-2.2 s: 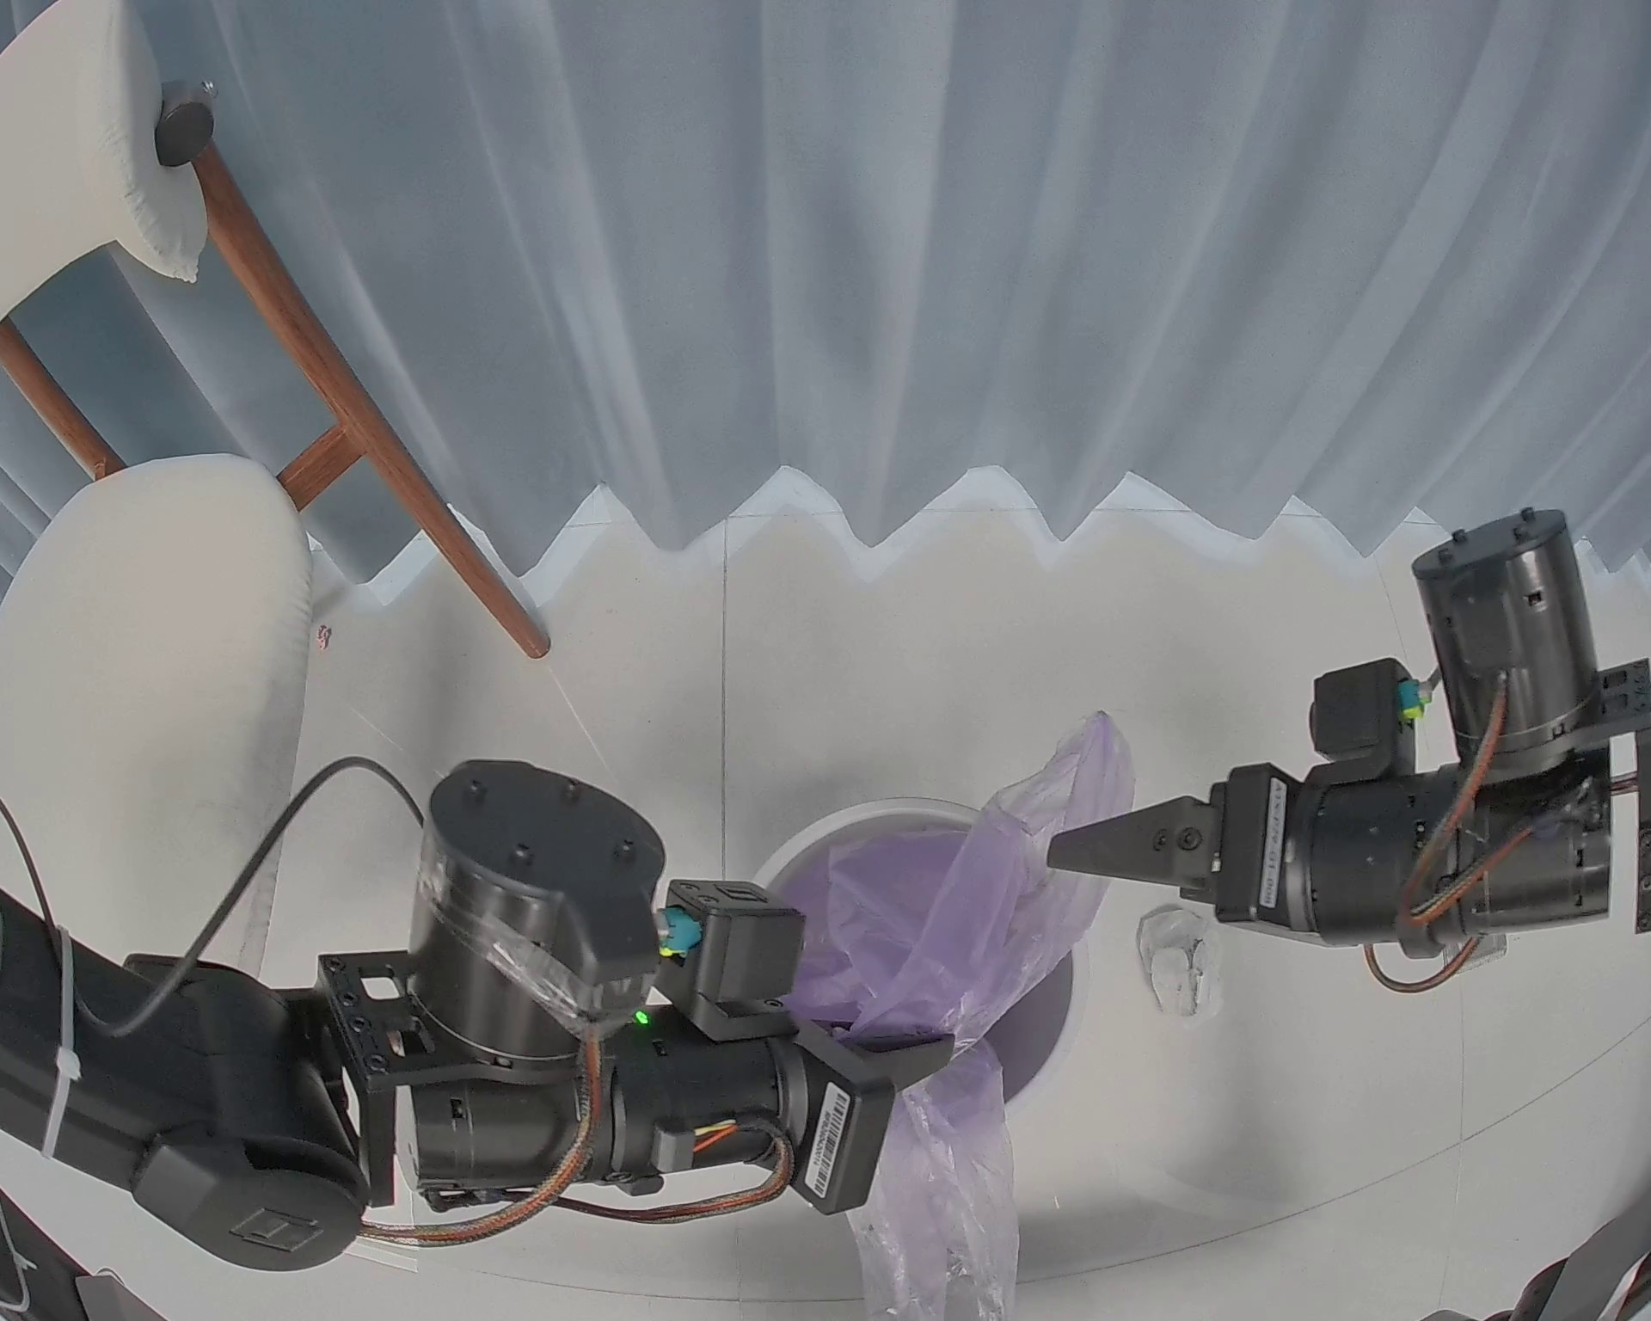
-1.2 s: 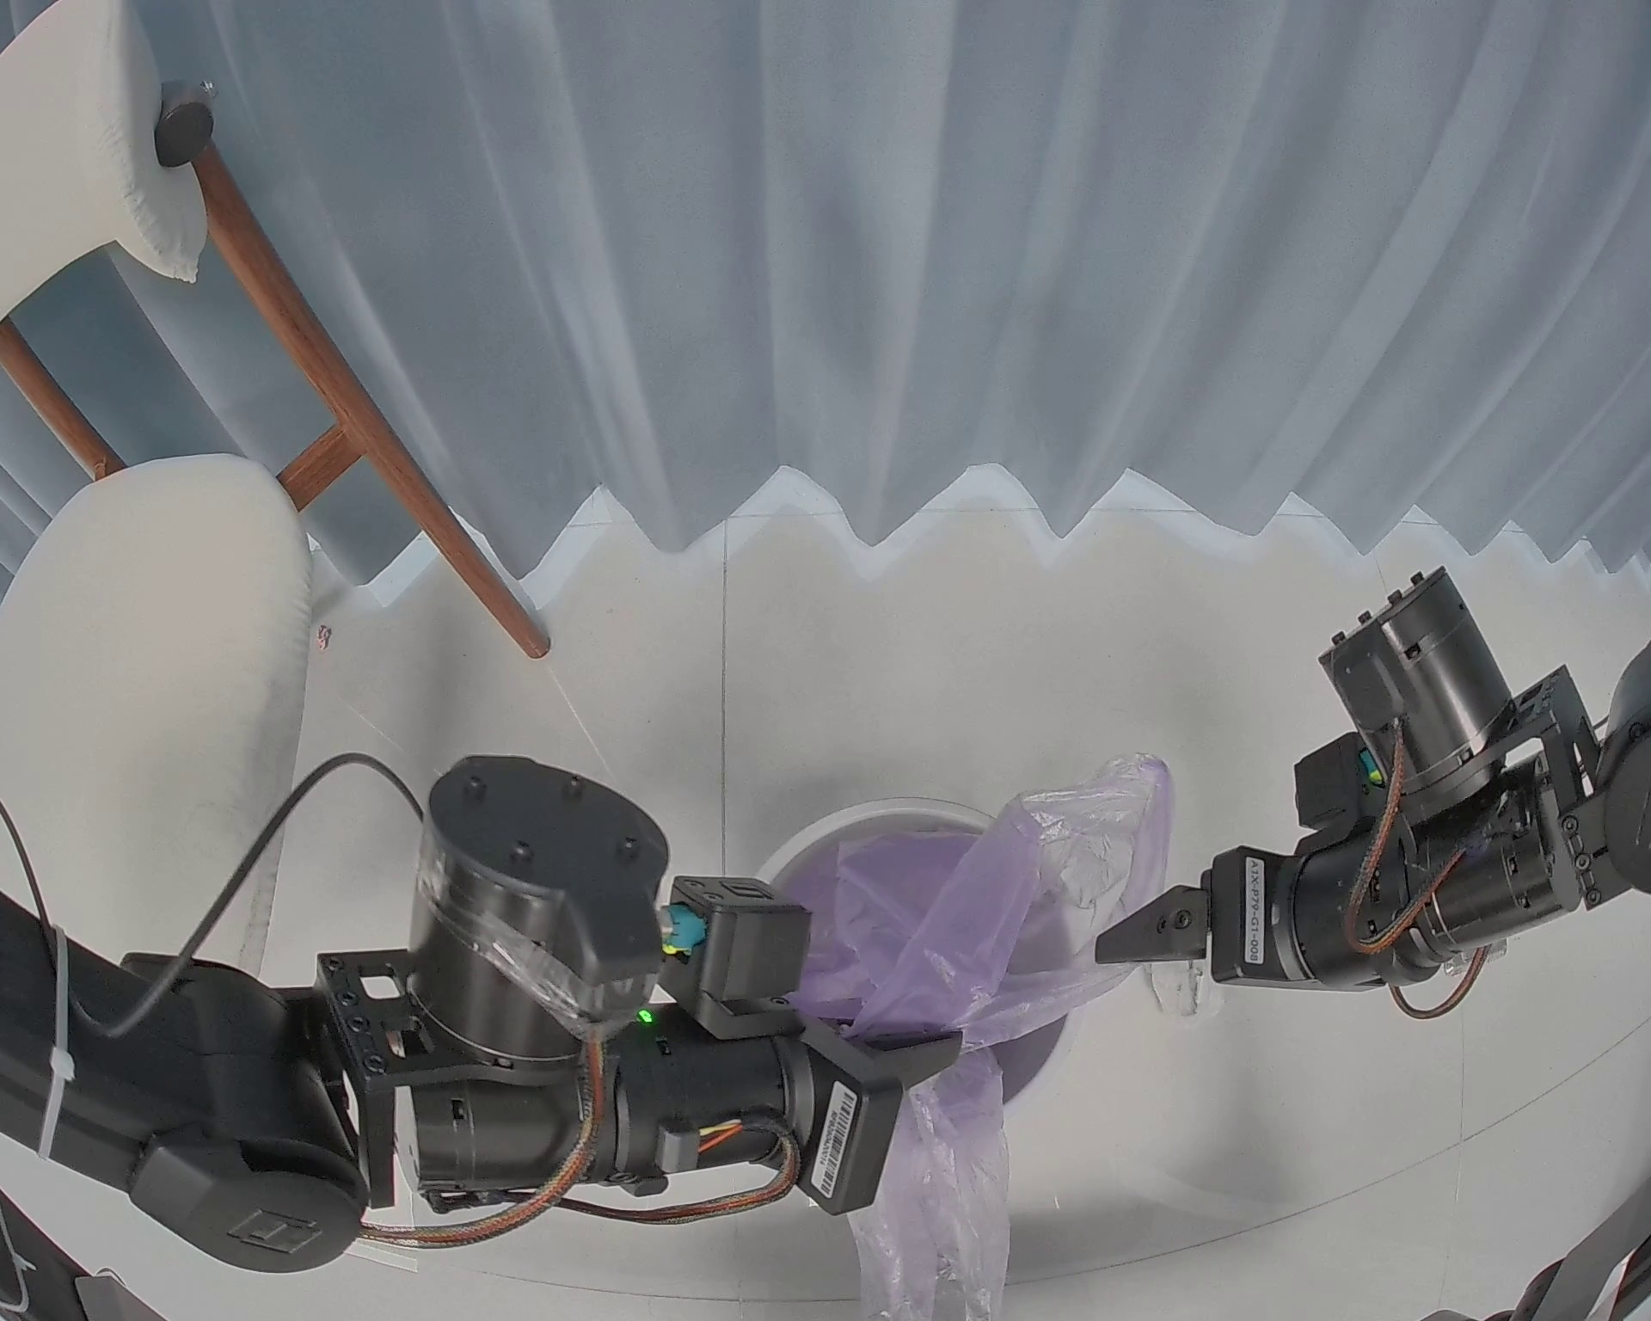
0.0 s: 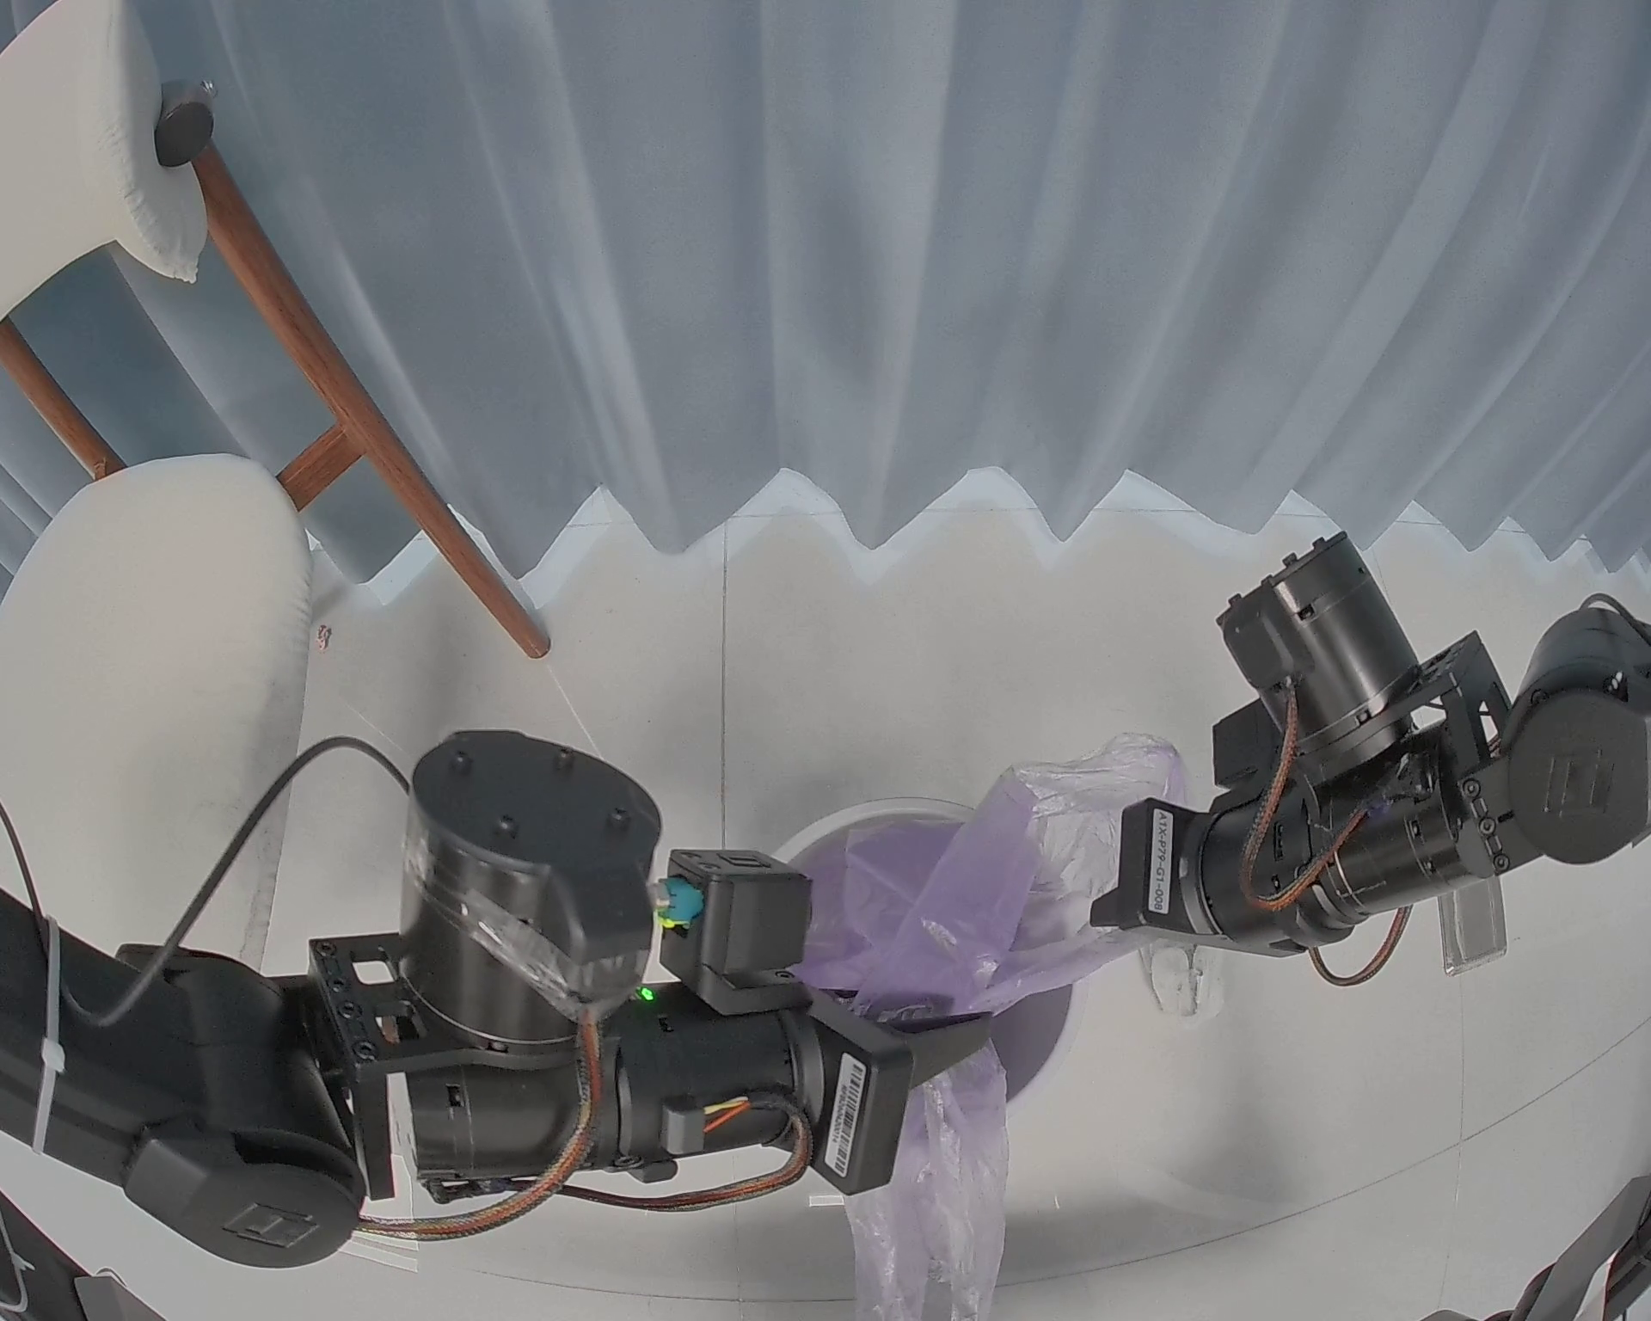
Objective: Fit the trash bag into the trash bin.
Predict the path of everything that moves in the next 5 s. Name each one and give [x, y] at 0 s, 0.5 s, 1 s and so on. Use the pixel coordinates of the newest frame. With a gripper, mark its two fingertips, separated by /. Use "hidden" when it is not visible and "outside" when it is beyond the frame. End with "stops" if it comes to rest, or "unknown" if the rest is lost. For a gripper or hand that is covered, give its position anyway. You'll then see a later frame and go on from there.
purple trash bag: [962, 996] [966, 999] [985, 997] [1008, 1000] [1003, 1002] [959, 997] [921, 999] [915, 953] [939, 865] [948, 845] [947, 847]
robot's left gripper: [954, 1008]/[985, 1023] [800, 1069]/[962, 1149] [756, 1124]/[909, 1206] [825, 1098]/[963, 1150] [802, 1071]/[811, 1074] [721, 1009]/[728, 1009] [737, 1024]/[743, 1023] [728, 907]/[734, 904] [748, 870]/[753, 865] [743, 821]/[748, 817] [744, 816]/[749, 811]
robot's right gripper: [1104, 921]/[1113, 922] [1126, 870]/[1134, 873] [1160, 831]/[1168, 835] [1173, 807]/[1181, 811] [1190, 811]/[1197, 815] [1178, 854]/[1184, 858] [1108, 920]/[1115, 923] [1091, 834]/[1097, 837] [1130, 723]/[1135, 727] [1109, 688]/[1133, 707] [1125, 753]/[1218, 828]

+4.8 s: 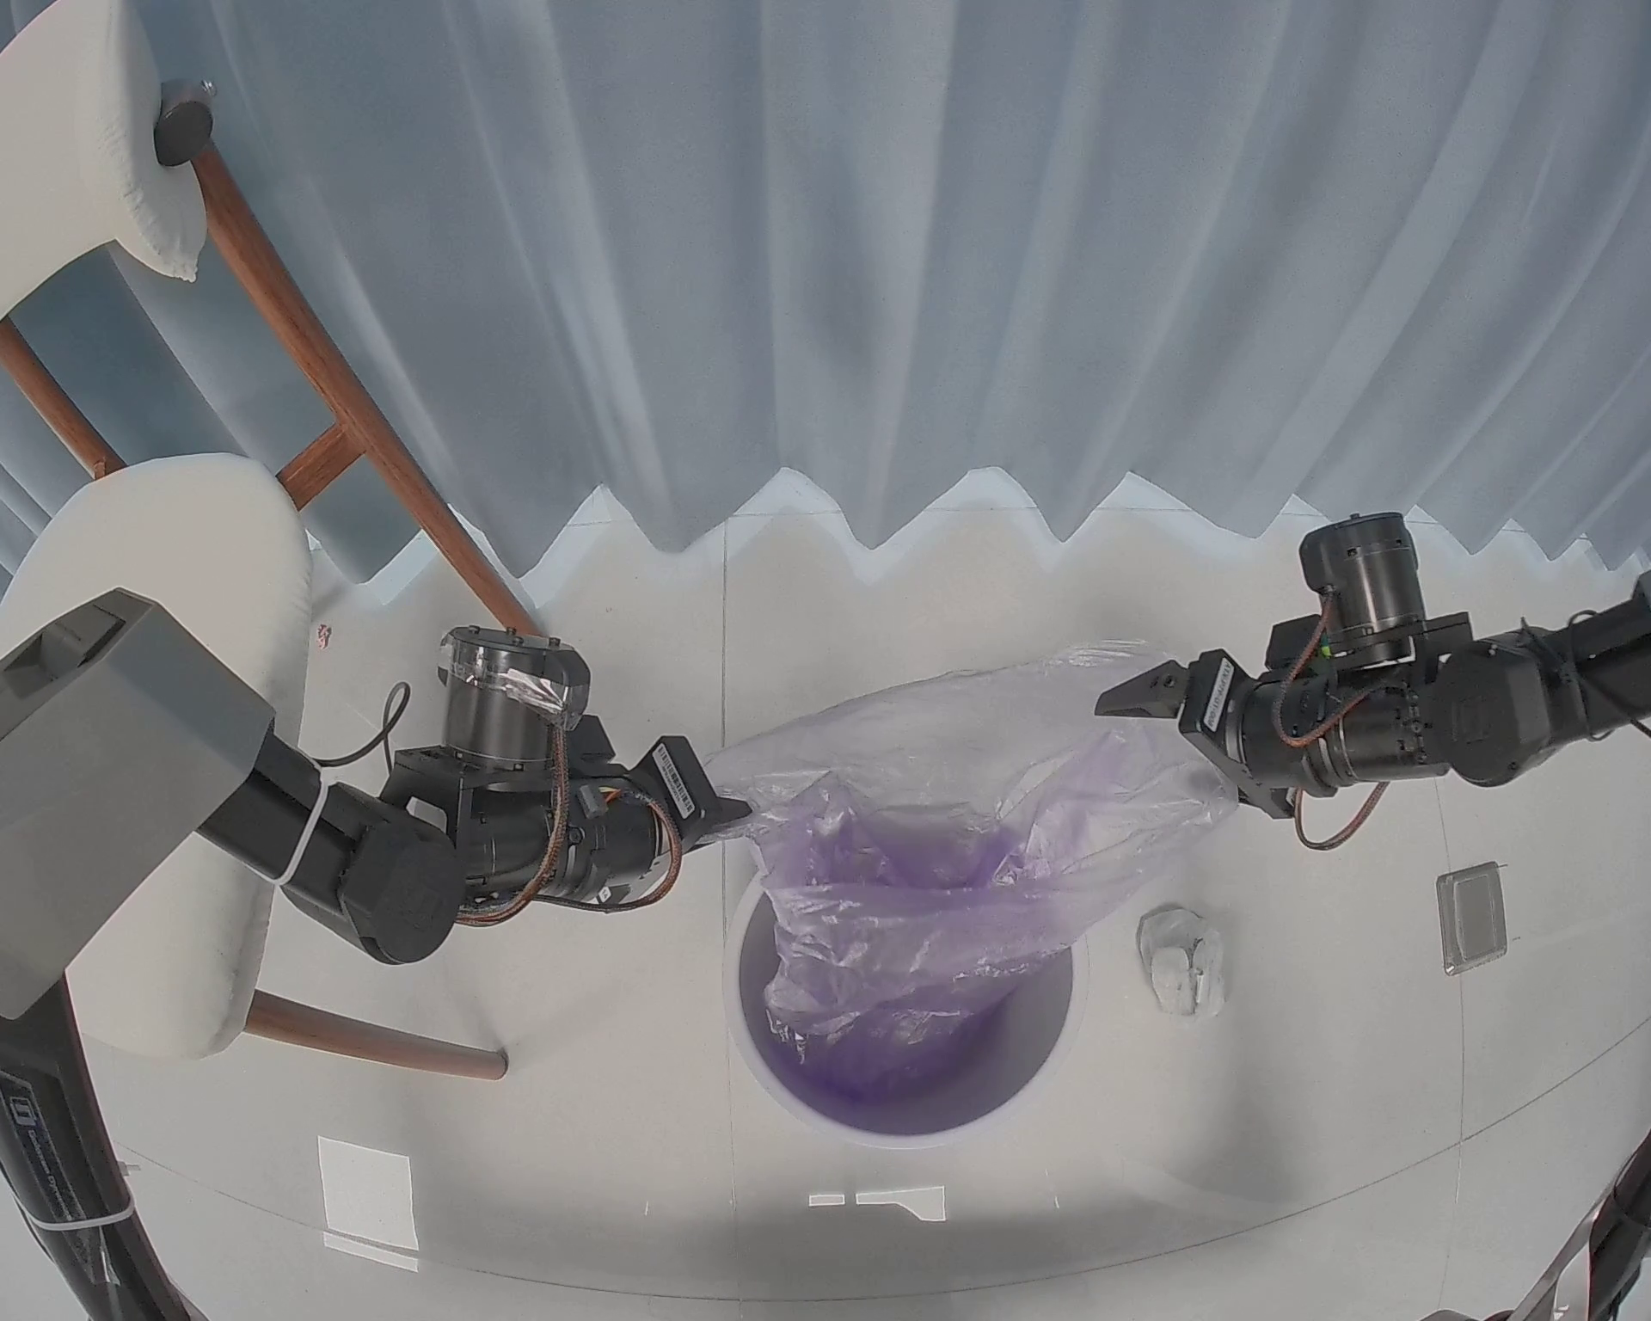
purple trash bag: [949, 844] [944, 851] [944, 851] [939, 849] [939, 872] [931, 826] [923, 855] [915, 884] [909, 925] [898, 954] [889, 954]
robot's left gripper: [745, 817]/[749, 813] [745, 813]/[749, 809] [745, 809]/[749, 805] [726, 821]/[731, 817] [670, 998]/[676, 994] [696, 868]/[701, 863] [687, 896]/[692, 892] [672, 969]/[677, 964] [656, 1055]/[662, 1052] [660, 1090]/[667, 1088] [641, 1066]/[659, 1064]
robot's right gripper: [1107, 716]/[1195, 787] [1094, 854]/[1203, 934] [1024, 897]/[1143, 983] [1021, 1009]/[1035, 1017] [1180, 894]/[1186, 897] [1178, 770]/[1183, 774] [1144, 812]/[1149, 816] [1142, 898]/[1148, 901] [1160, 990]/[1166, 992] [1128, 1065]/[1134, 1066] [1114, 1039]/[1145, 1045]

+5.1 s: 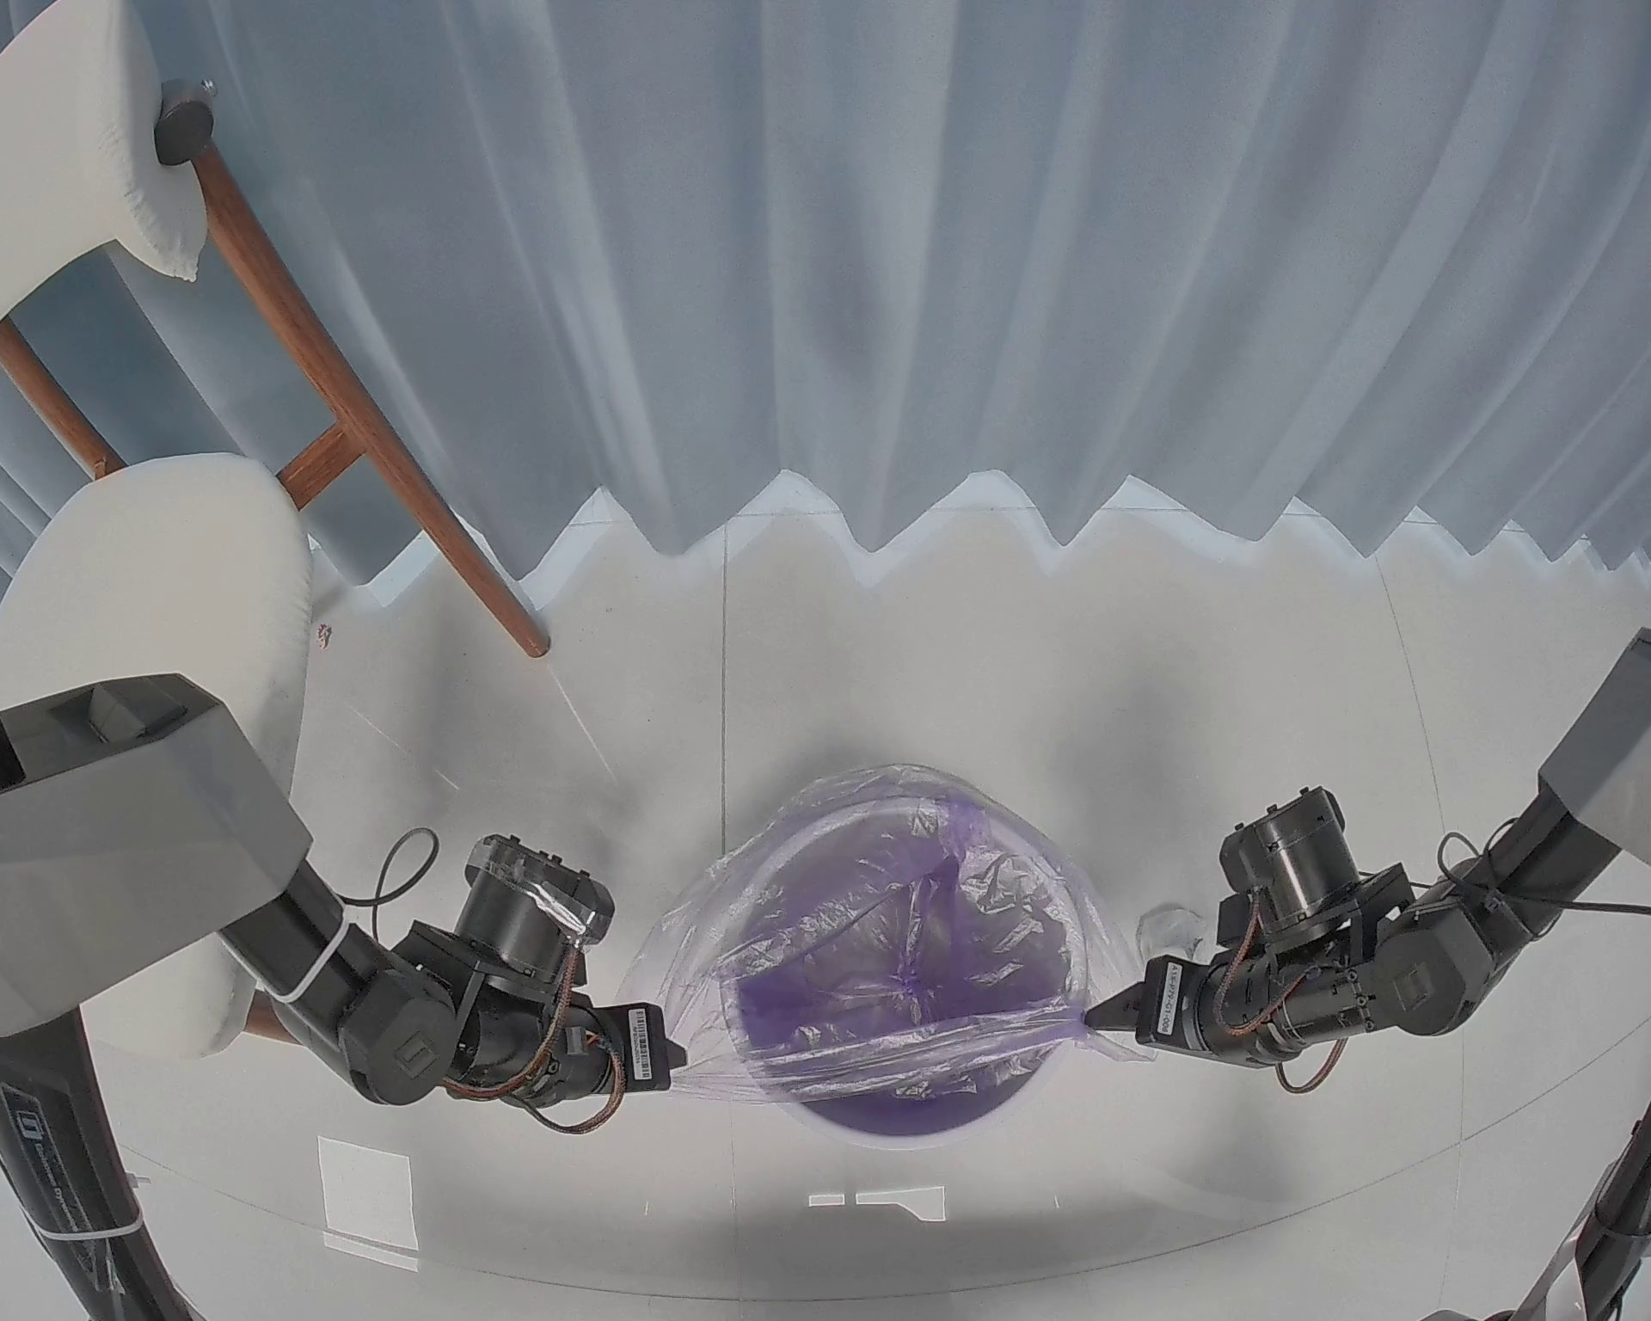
purple trash bag: [890, 952] [887, 952] [887, 952] [882, 965] [887, 1004] [887, 1004] [887, 1006] [887, 1006] [893, 1004] [896, 986] [899, 969]
robot's left gripper: [621, 1064]/[681, 1058] [557, 1089]/[686, 1078] [545, 1075]/[664, 1026] [535, 1076]/[653, 1028] [541, 1095]/[662, 1054] [547, 1104]/[670, 1066] [563, 1084]/[691, 1052] [573, 1090]/[707, 1078] [574, 1113]/[707, 1113] [584, 1106]/[712, 1103] [580, 1099]/[701, 1091]
robot's right gripper: [1095, 1026]/[1170, 1043] [1009, 1030]/[1118, 1103] [923, 1008]/[1027, 1095] [966, 1134]/[973, 1138] [945, 1265]/[954, 1266] [938, 1270]/[997, 1271] [948, 1220]/[1081, 1231] [1036, 1022]/[1142, 1061] [1116, 1050]/[1122, 1052] [1120, 1061]/[1126, 1063] [1133, 996]/[1138, 999]

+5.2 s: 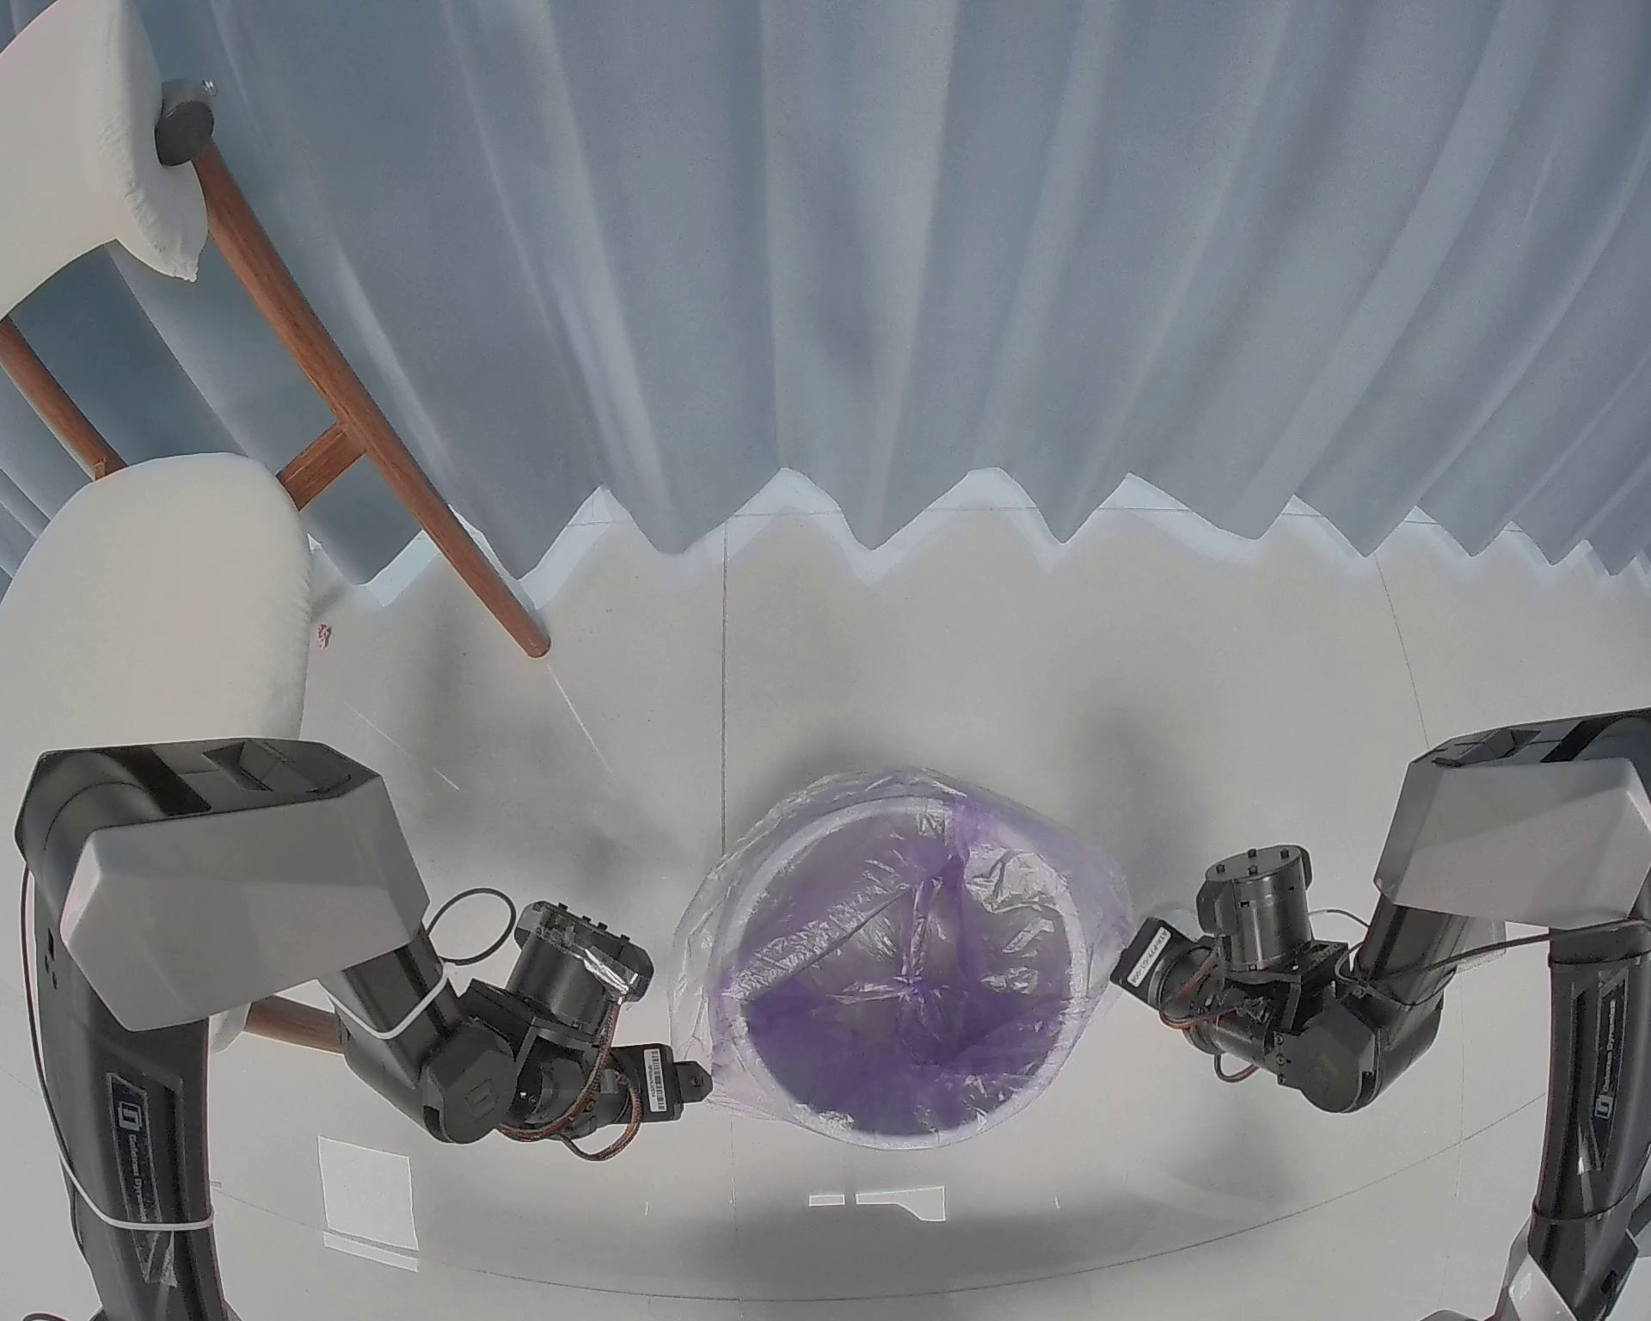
purple trash bag: [900, 962] [900, 965] [900, 967] [895, 968] [895, 968] [894, 968] [857, 970] [792, 973] [772, 927] [776, 845] [776, 823]
crumpled white wad: [1181, 960] [1181, 960] [1181, 960] [1181, 960] [1181, 960] [1181, 960] [1156, 964] [1110, 971] [1091, 938] [1090, 874] [1098, 858]
robot's left gripper: [584, 1094]/[704, 1085] [587, 1097]/[707, 1089] [585, 1114]/[707, 1108] [569, 1115]/[692, 1110] [523, 1008]/[643, 993] [426, 876]/[505, 818] [380, 802]/[442, 729] [282, 776]/[335, 695] [260, 770]/[299, 680] [266, 787]/[320, 713] [246, 761]/[299, 684]
robot's right gripper: [1128, 962]/[1133, 966] [1125, 928]/[1130, 932] [1135, 974]/[1146, 984] [1143, 949]/[1223, 1018] [1228, 924]/[1300, 1001] [1347, 928]/[1406, 1008] [1307, 933]/[1377, 1000] [1175, 920]/[1267, 939] [1095, 902]/[1189, 917] [1059, 887]/[1153, 894] [1063, 862]/[1121, 864]

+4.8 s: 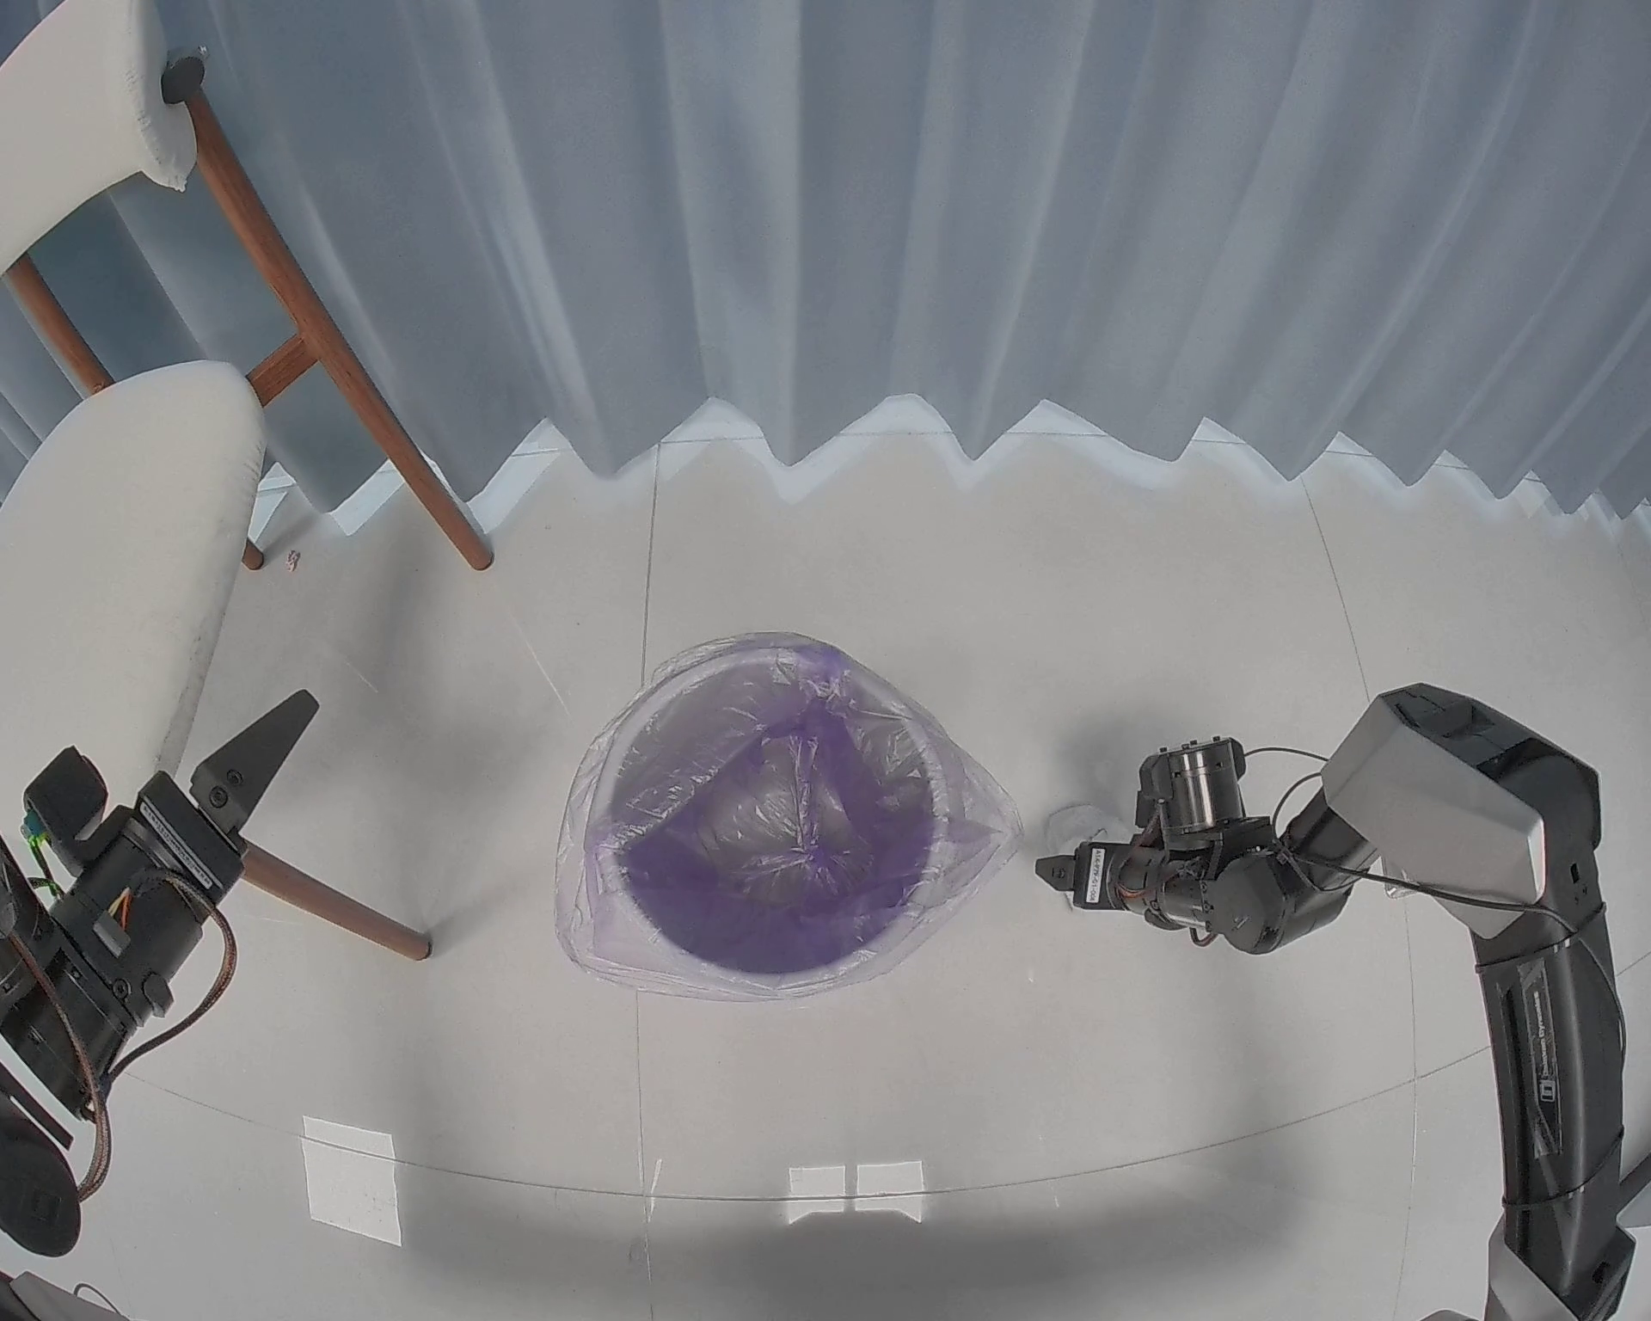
crumpled white wad: [1089, 857] [1112, 859] [1215, 797] [1297, 825] [1268, 847] [1053, 868] [859, 838] [788, 826] [782, 836] [784, 877] [784, 885]
robot's left gripper: [254, 780]/[307, 704] [229, 745]/[288, 673] [214, 711]/[274, 636] [187, 680]/[247, 600] [174, 690]/[242, 622] [175, 706]/[246, 642] [173, 726]/[246, 665] [171, 730]/[244, 670] [164, 731]/[236, 670] [160, 710]/[230, 652] [155, 701]/[228, 656]
robot's right gripper: [1046, 868]/[1140, 871] [1119, 862]/[1126, 862] [1232, 786]/[1239, 790] [1386, 819]/[1391, 823] [1329, 834]/[1334, 834] [1087, 908]/[1095, 903] [877, 853]/[886, 849] [805, 835]/[813, 831] [785, 842]/[828, 828] [827, 721]/[944, 702] [1208, 592]/[1305, 608]

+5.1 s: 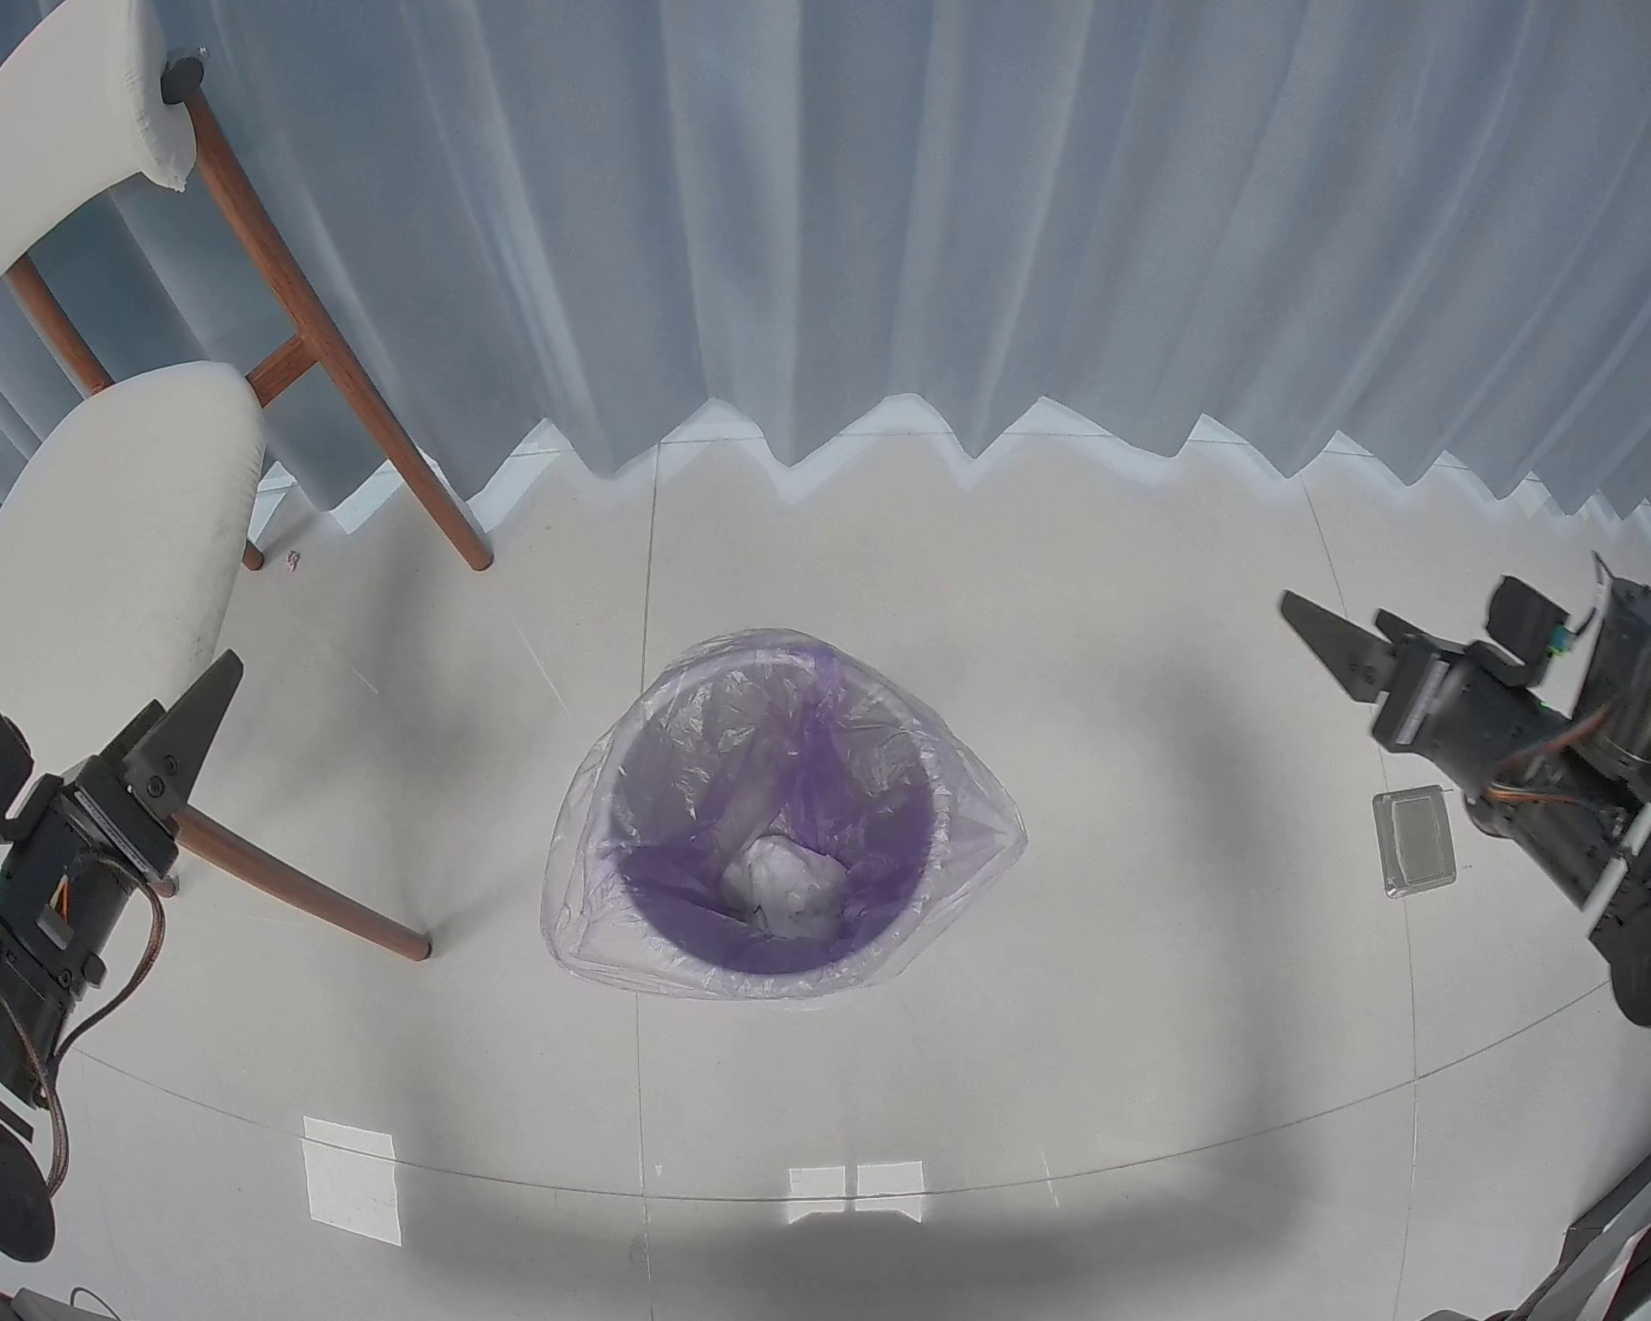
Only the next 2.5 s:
robot's left gripper: [158, 706]/[230, 664] [160, 740]/[226, 714] [164, 763]/[230, 755] [119, 817]/[196, 838] [104, 1045]/[191, 1106] [83, 1101]/[191, 1167]
robot's right gripper: [1294, 605]/[1383, 625] [1477, 726]/[1548, 746] [1514, 829]/[1582, 833] [1539, 979]/[1611, 948] [1546, 1100]/[1628, 1032] [1563, 1097]/[1646, 1050]

